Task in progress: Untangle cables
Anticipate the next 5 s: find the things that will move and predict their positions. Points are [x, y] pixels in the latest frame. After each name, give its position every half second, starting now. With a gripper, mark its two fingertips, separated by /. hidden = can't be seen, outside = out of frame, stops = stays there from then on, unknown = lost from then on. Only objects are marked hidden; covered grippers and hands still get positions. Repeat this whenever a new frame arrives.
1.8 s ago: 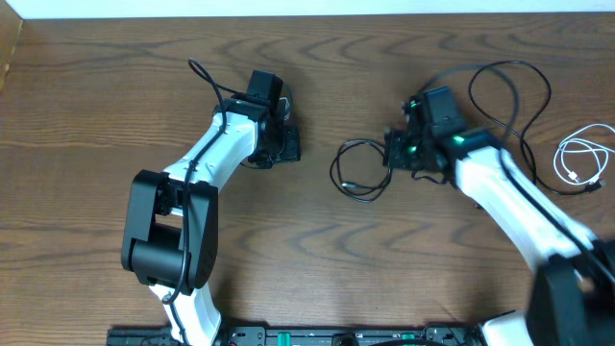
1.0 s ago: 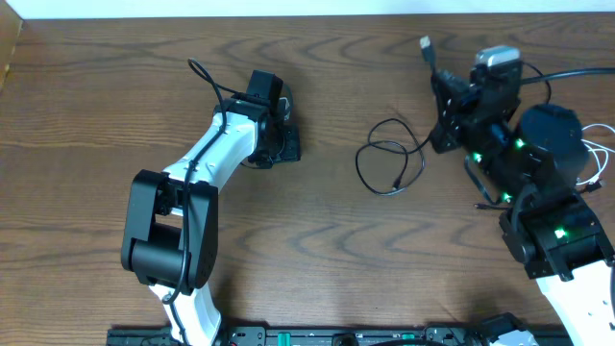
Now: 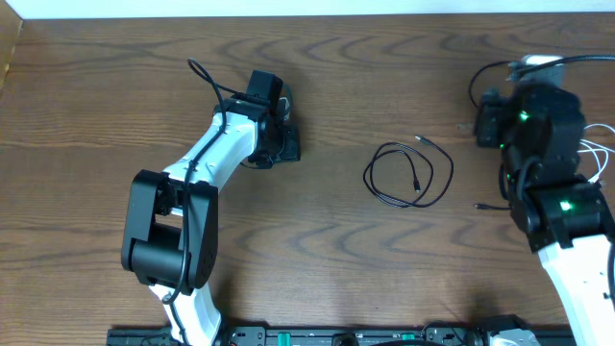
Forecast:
robot's right gripper: [481, 95]/[524, 96] [435, 132]/[471, 126] [403, 167]/[440, 160] [409, 175]/[449, 169] [406, 162]/[446, 153] [420, 165]/[462, 151] [405, 179]/[444, 168] [397, 174]/[426, 167] [417, 163]/[459, 152] [403, 169]/[440, 163] [393, 175]/[423, 167]

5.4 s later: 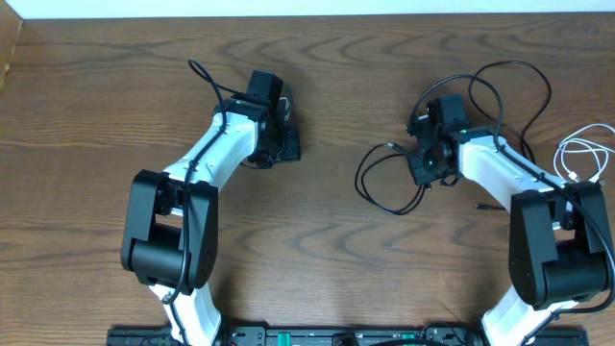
short black coiled cable: [393, 179] [390, 178] [388, 178] [394, 166] [444, 115] [528, 120] [529, 152] stops
robot's right gripper: [420, 170]/[420, 170] [409, 186]/[427, 182] [417, 181]/[419, 180] [417, 170]/[417, 170] [473, 104]/[473, 104] [563, 114]/[568, 115] [523, 110]/[581, 120] [497, 129]/[550, 136] stops

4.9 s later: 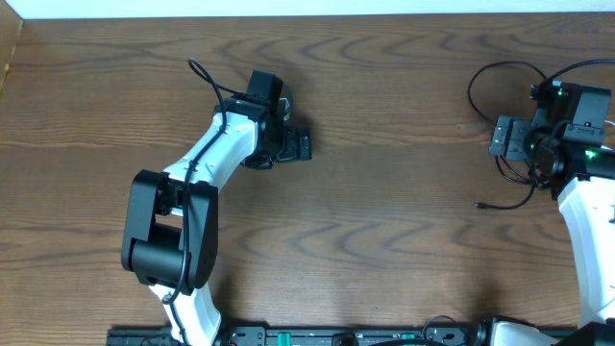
robot's left gripper: [271, 157]/[310, 152] [271, 157]/[310, 152] [271, 157]/[310, 152] [269, 147]/[310, 147] [237, 143]/[281, 149] [209, 194]/[250, 189] [202, 212]/[242, 204] [196, 216]/[237, 207] [183, 198]/[228, 193] stops

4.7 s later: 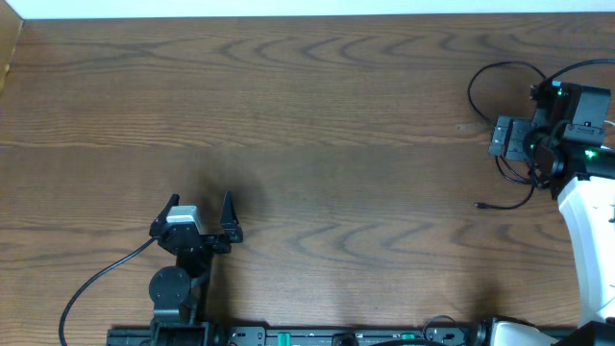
robot's right gripper: [495, 129]/[549, 136] [495, 129]/[549, 136] [495, 129]/[549, 136] [495, 129]/[549, 136] [511, 125]/[571, 133] [515, 144]/[579, 153] [507, 166]/[568, 175] [497, 185]/[555, 194] [510, 176]/[573, 186] [513, 177]/[577, 188] [494, 180]/[554, 187]

